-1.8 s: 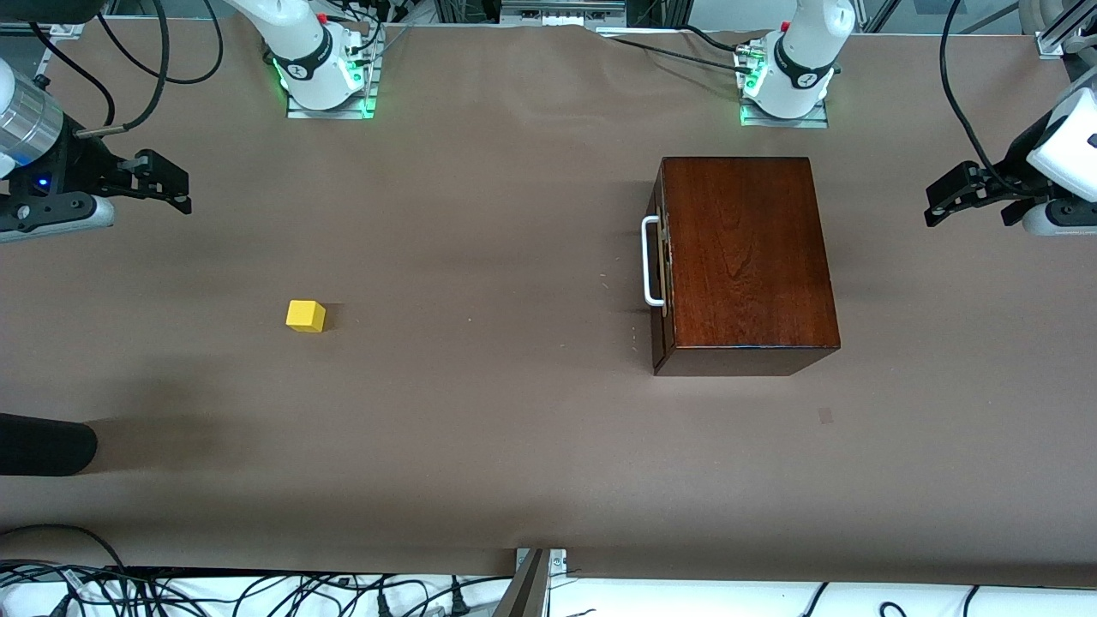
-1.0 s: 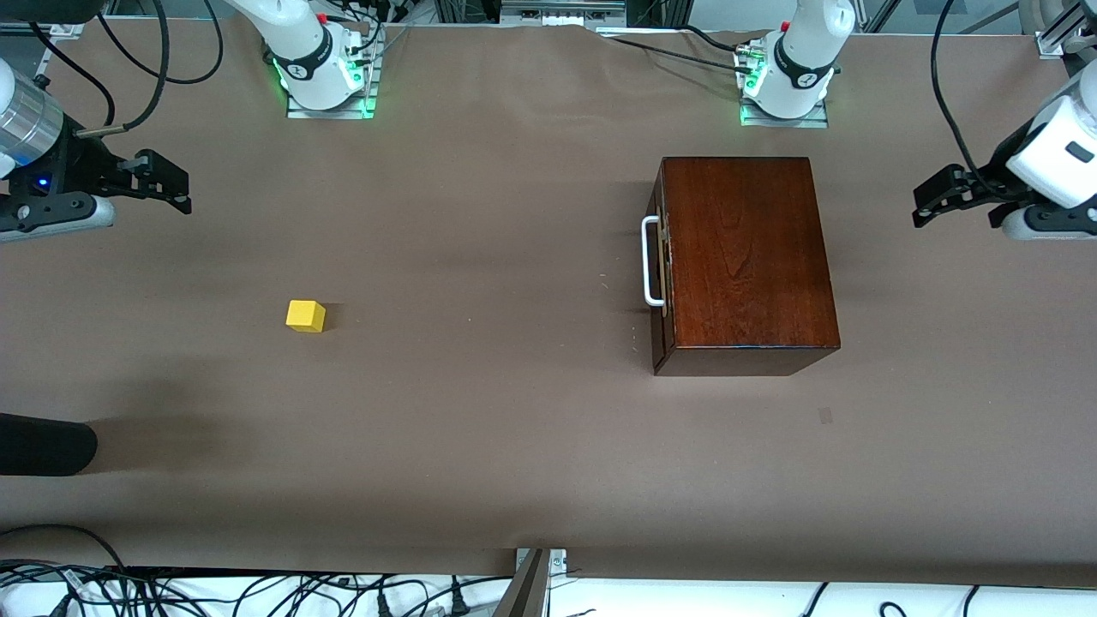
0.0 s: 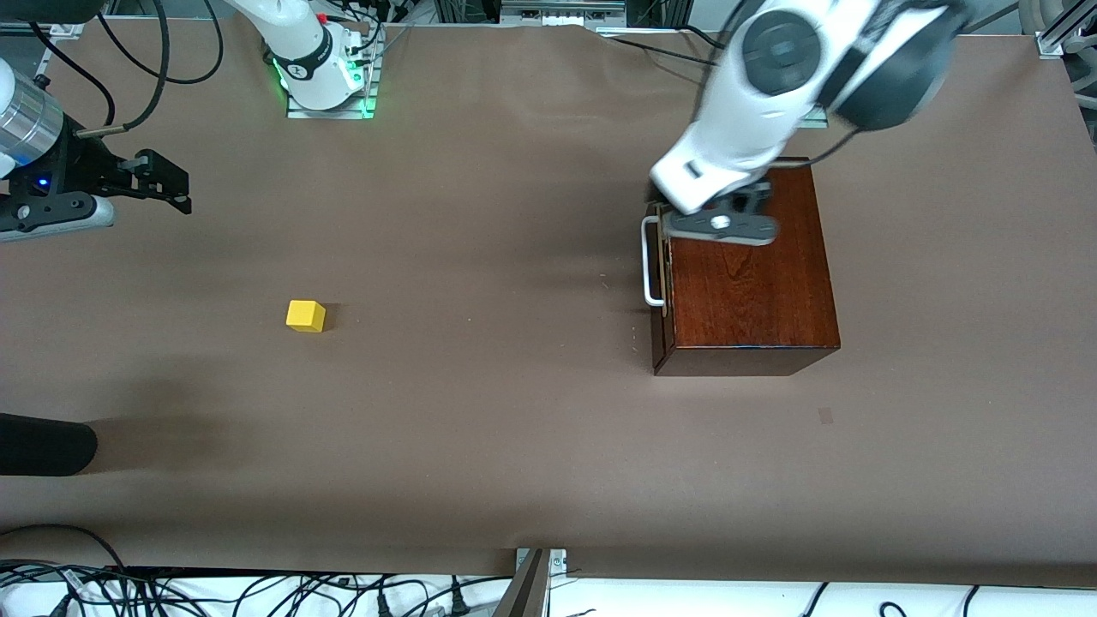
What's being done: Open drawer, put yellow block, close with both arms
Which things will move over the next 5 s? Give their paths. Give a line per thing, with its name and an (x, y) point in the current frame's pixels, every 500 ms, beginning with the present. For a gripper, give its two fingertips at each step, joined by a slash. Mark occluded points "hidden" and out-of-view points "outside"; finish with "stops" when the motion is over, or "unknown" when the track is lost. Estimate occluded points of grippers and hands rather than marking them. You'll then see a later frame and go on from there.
wooden drawer with white handle: (730, 260) (730, 260) (730, 260) (730, 260) (730, 260) (722, 260) (691, 260) (674, 260) (666, 260) stops
robot's left gripper: (668, 207)/(728, 214) (603, 242)/(655, 242) (596, 255)/(644, 254) (603, 259)/(651, 257) (609, 267)/(655, 265) (596, 272)/(642, 269) (559, 271)/(605, 268) (540, 272)/(587, 270) (537, 269)/(583, 268) (539, 265)/(585, 263) (545, 258)/(591, 254)
robot's right gripper: (114, 219)/(185, 209) (114, 219)/(185, 209) (114, 219)/(185, 209) (114, 219)/(185, 209) (114, 219)/(185, 209) (114, 220)/(185, 209) (114, 220)/(185, 209) (111, 229)/(184, 217) (133, 257)/(202, 247) (184, 302)/(244, 292) (223, 322)/(276, 313)

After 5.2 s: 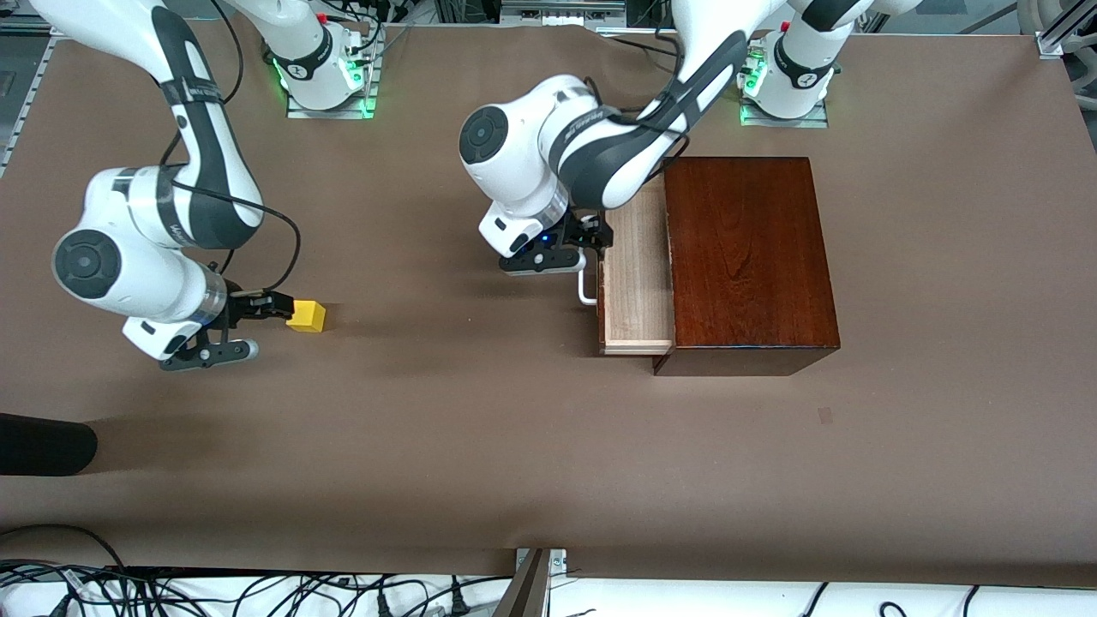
yellow block: (305, 315) (305, 315) (305, 315) (304, 315) (303, 315) (313, 315) (383, 293) (521, 239) (604, 212) (628, 207) (631, 220)
robot's left gripper: (553, 253)/(601, 249) (594, 250)/(651, 251) (688, 265)/(750, 276) (815, 277)/(879, 281) (884, 273)/(953, 271) (894, 265)/(960, 261) (891, 263)/(957, 259) (893, 261)/(959, 258) stops
robot's right gripper: (235, 322)/(286, 314) (260, 315)/(306, 309) (267, 316)/(313, 311) (278, 318)/(320, 315) (289, 319)/(315, 317) (294, 321)/(321, 315) (363, 305)/(392, 290) (513, 246)/(535, 223) (612, 219)/(622, 195) (627, 220)/(631, 195) (635, 239)/(636, 215)

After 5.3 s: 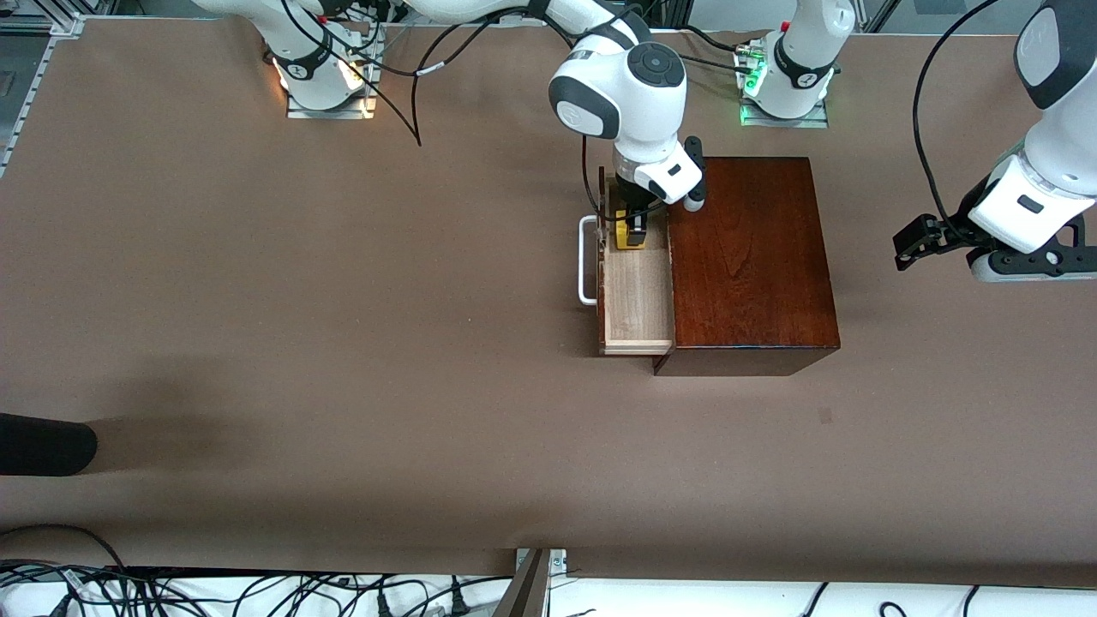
wooden drawer with white handle: (665, 260) (665, 260) (665, 260) (665, 260) (665, 260) (665, 260) (665, 260) (665, 260) (670, 260) (693, 260) (720, 260)
robot's left gripper: (900, 263)/(967, 261) (900, 263)/(966, 261) (900, 263)/(966, 261) (896, 260)/(964, 262) (825, 230)/(884, 260) (724, 199)/(752, 253) (576, 202)/(585, 254) (558, 222)/(556, 268) (575, 228)/(572, 273) (607, 230)/(607, 275) (637, 233)/(640, 280)
robot's right gripper: (632, 243)/(632, 220) (627, 247)/(626, 223) (625, 253)/(623, 222) (636, 247)/(635, 204) (547, 280)/(566, 227) (368, 362)/(415, 312) (222, 368)/(283, 322) (163, 284)/(230, 250) (148, 229)/(217, 210) stops

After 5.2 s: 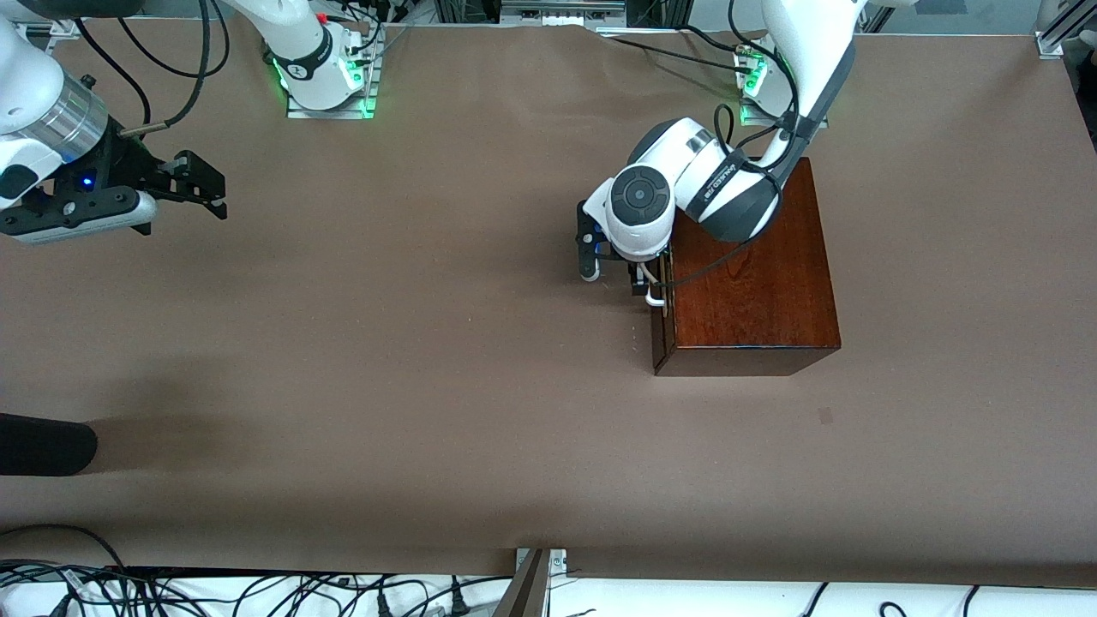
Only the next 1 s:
robot's left gripper: (637, 234)/(639, 281) (671, 226)/(687, 280) (783, 222)/(829, 270)
robot's right gripper: (151, 229)/(220, 215) (134, 220)/(203, 212) (126, 223)/(195, 216)

